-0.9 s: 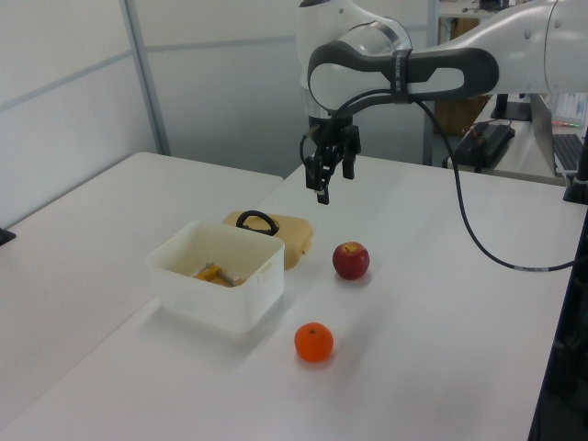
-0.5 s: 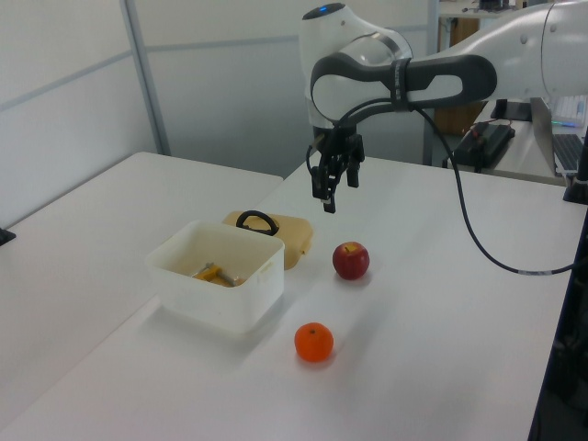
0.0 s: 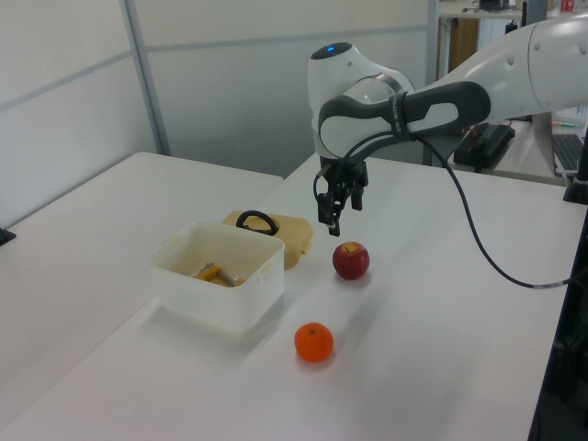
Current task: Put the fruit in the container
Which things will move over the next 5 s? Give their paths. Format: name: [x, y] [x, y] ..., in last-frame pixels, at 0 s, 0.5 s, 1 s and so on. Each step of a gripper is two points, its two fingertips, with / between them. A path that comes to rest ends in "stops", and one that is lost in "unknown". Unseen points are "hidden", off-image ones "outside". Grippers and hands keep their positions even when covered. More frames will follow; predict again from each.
red apple: [351, 260] [351, 260] [351, 260] [350, 259] [344, 248] [319, 201] [277, 214] [258, 236] [251, 269] [250, 277] [250, 277]
gripper: [356, 211]/[335, 235] [364, 216]/[344, 241] [364, 233]/[346, 260] [364, 248]/[349, 275] [357, 241]/[340, 264] [336, 199]/[312, 216] [296, 212]/[265, 225] [278, 231]/[245, 244] [279, 226]/[242, 242] [295, 244]/[266, 270] [316, 295]/[293, 328]

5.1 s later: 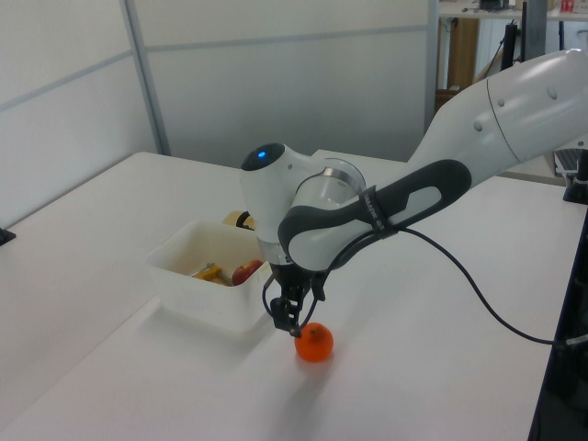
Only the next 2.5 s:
orange: [313, 342] [313, 342] [310, 337] [284, 289] [259, 255] [244, 255]
gripper: [318, 302]/[296, 335] [326, 321]/[306, 357] [320, 327]/[304, 357] [292, 276]/[269, 300] [276, 242]/[249, 259] [255, 250]/[224, 262]

